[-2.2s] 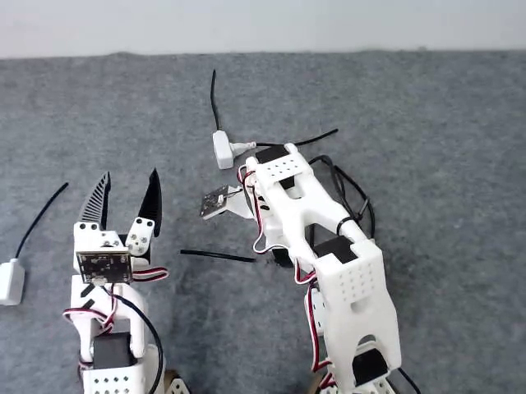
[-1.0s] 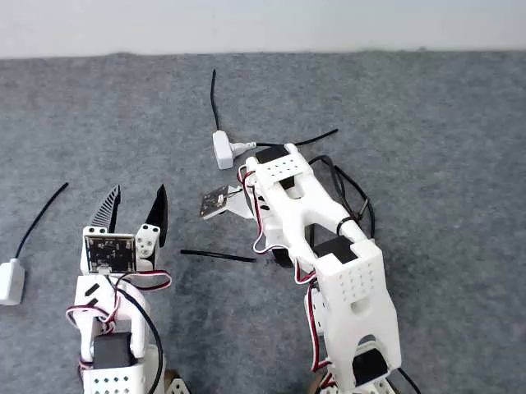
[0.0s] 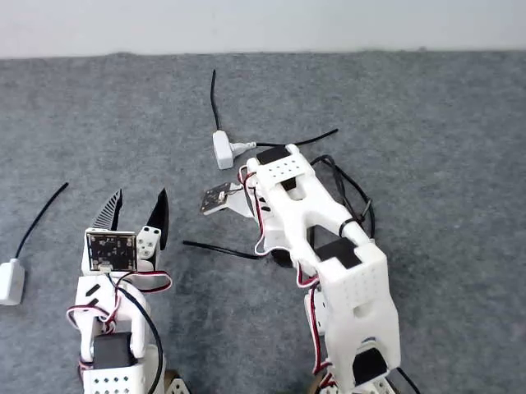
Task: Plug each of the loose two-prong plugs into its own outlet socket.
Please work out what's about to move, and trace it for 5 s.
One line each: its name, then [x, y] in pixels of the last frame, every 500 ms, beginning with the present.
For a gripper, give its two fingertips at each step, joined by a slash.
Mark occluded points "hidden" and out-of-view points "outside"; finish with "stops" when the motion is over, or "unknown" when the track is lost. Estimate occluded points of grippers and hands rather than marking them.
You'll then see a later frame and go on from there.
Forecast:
white plug with black cord: [237, 253] [202, 209] [229, 230] [256, 251] [266, 259] [266, 259] [265, 260] [265, 260] [263, 272] [254, 241] [245, 211]
left gripper: [122, 189]/[164, 187] [122, 189]/[164, 187] [122, 189]/[164, 187] [122, 189]/[164, 187] [122, 189]/[164, 187] [122, 189]/[164, 187] [122, 189]/[164, 187] [122, 189]/[164, 187] [122, 189]/[164, 187] [136, 181]/[183, 185] [150, 174]/[202, 183]
right gripper: [279, 254]/[278, 266] [258, 196]/[259, 210] [280, 212]/[282, 231] [303, 228]/[305, 251] [314, 238]/[317, 262] [318, 244]/[320, 267] [311, 250]/[314, 270] [312, 254]/[314, 268] [312, 252]/[314, 266] [307, 216]/[307, 232] [302, 180]/[300, 197]

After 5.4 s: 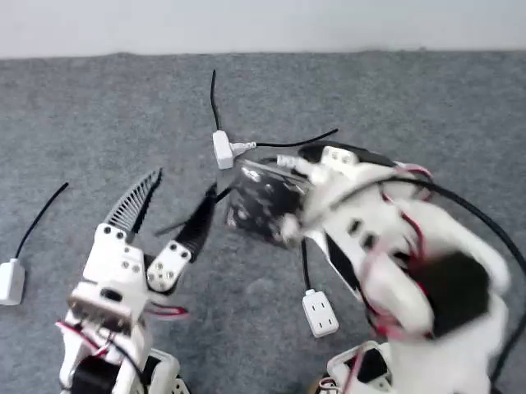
white plug with black cord: [238, 186] [205, 228] [187, 263] [196, 270] [238, 256] [296, 232] [259, 211] [134, 253] [113, 270] [105, 285] [121, 290]
left gripper: [162, 167]/[217, 181] [220, 204]/[261, 233] [226, 231]/[259, 254] [231, 226]/[265, 251] [216, 216]/[249, 239] [222, 213]/[255, 232] [224, 215]/[256, 233] [224, 215]/[256, 234] [225, 233]/[257, 253] [226, 247]/[258, 267] [227, 241]/[258, 263]
right gripper: [298, 151]/[294, 170] [228, 181]/[224, 205] [190, 231]/[187, 256] [201, 240]/[200, 263] [262, 217]/[257, 243] [379, 200]/[356, 220] [339, 176]/[324, 198] [171, 199]/[165, 222] [144, 213]/[141, 236] [136, 227]/[134, 249] [159, 233]/[154, 254]

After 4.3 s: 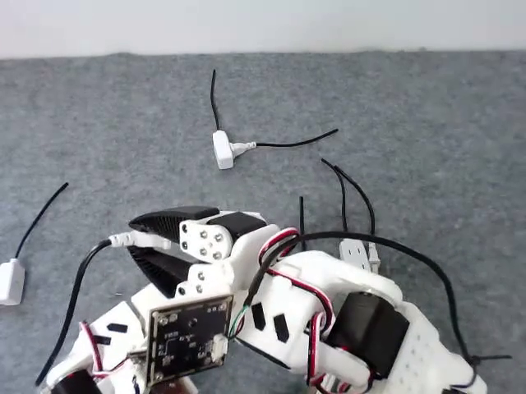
white plug with black cord: [100, 283] [113, 289] [132, 291] [157, 283] [173, 272] [184, 270] [188, 255] [211, 290] [225, 300] [232, 292] [228, 289]
left gripper: [226, 246]/[258, 267] [227, 249]/[258, 268] [226, 231]/[257, 254] [227, 229]/[256, 252] [227, 227]/[254, 250] [236, 231]/[263, 254] [201, 191]/[234, 204] [211, 205]/[244, 221] [204, 200]/[237, 214] [185, 183]/[219, 192] [182, 176]/[217, 185]
right gripper: [129, 224]/[127, 246] [145, 231]/[144, 253] [179, 236]/[170, 257] [222, 239]/[217, 260] [238, 233]/[231, 250] [248, 236]/[242, 254] [252, 243]/[245, 258] [249, 249]/[245, 265] [251, 237]/[246, 253] [256, 214]/[249, 229] [244, 202]/[235, 219]

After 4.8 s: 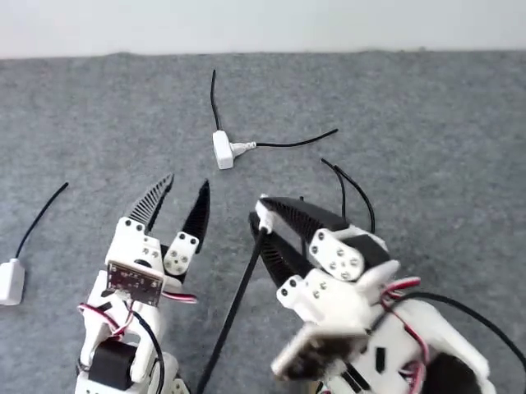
white plug with black cord: [237, 287] [214, 293] [194, 298] [195, 301] [207, 303] [216, 298] [205, 302] [202, 304] [202, 302] [192, 300] [183, 297]
left gripper: [173, 172]/[208, 178] [195, 181]/[232, 194] [216, 187]/[254, 207] [200, 181]/[242, 196] [177, 173]/[221, 185] [173, 174]/[218, 186] [177, 173]/[221, 185] [175, 175]/[219, 187] stops
right gripper: [260, 199]/[251, 215] [220, 207]/[212, 225] [185, 215]/[178, 234] [185, 220]/[180, 240] [196, 221]/[193, 241] [209, 216]/[204, 235] [196, 219]/[192, 239] [192, 226]/[187, 244] [192, 223]/[188, 242] [189, 220]/[185, 238] [186, 216]/[182, 235]

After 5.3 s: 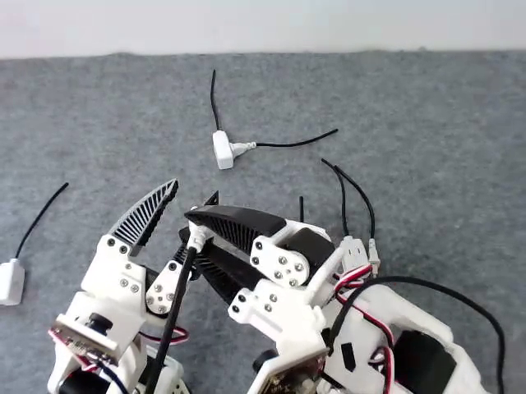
white plug with black cord: [177, 295] [210, 297] [239, 293] [237, 284] [243, 257] [266, 272] [281, 288] [293, 314] [288, 330] [283, 332] [279, 337]
left gripper: [177, 179]/[219, 190] [172, 177]/[215, 187] [172, 173]/[214, 183] [173, 164]/[212, 171] [143, 156]/[181, 158] [143, 159]/[178, 161] [146, 161]/[179, 161] [150, 161]/[183, 162] stops
right gripper: [184, 214]/[180, 232] [197, 221]/[194, 239] [221, 221]/[216, 240] [226, 209]/[221, 227] [260, 183]/[255, 200] [292, 222]/[288, 238] [309, 248]/[305, 263] [316, 273]/[312, 287] [314, 293]/[311, 306] [307, 292]/[304, 305] [308, 297]/[305, 310]

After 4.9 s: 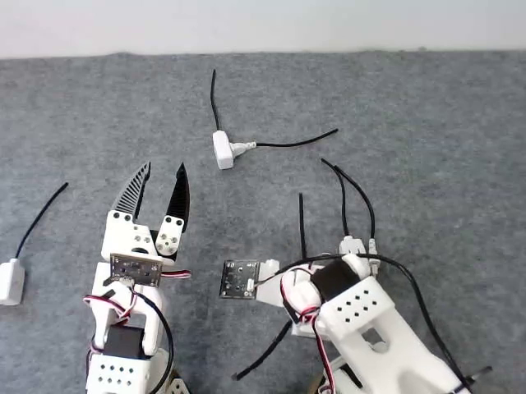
white plug with black cord: [277, 339] [288, 328] [279, 314] [265, 240] [225, 225] [181, 303] [181, 311] [192, 314] [206, 313] [211, 314] [225, 311]
left gripper: [150, 161]/[182, 162] [150, 161]/[182, 162] [150, 161]/[182, 162] [159, 162]/[192, 164] [204, 173]/[238, 182] [228, 206]/[258, 218] [234, 207]/[264, 220] [238, 202]/[269, 216] [244, 189]/[275, 201] [244, 188]/[274, 200] [239, 186]/[269, 196]
right gripper: [303, 298]/[301, 311] [325, 292]/[324, 306] [321, 282]/[319, 295] [302, 203]/[299, 218] [242, 135]/[241, 161] [169, 203]/[169, 222] [165, 215]/[165, 234] [173, 220]/[173, 239] [174, 221]/[175, 240] [179, 224]/[181, 243] [196, 227]/[197, 247]

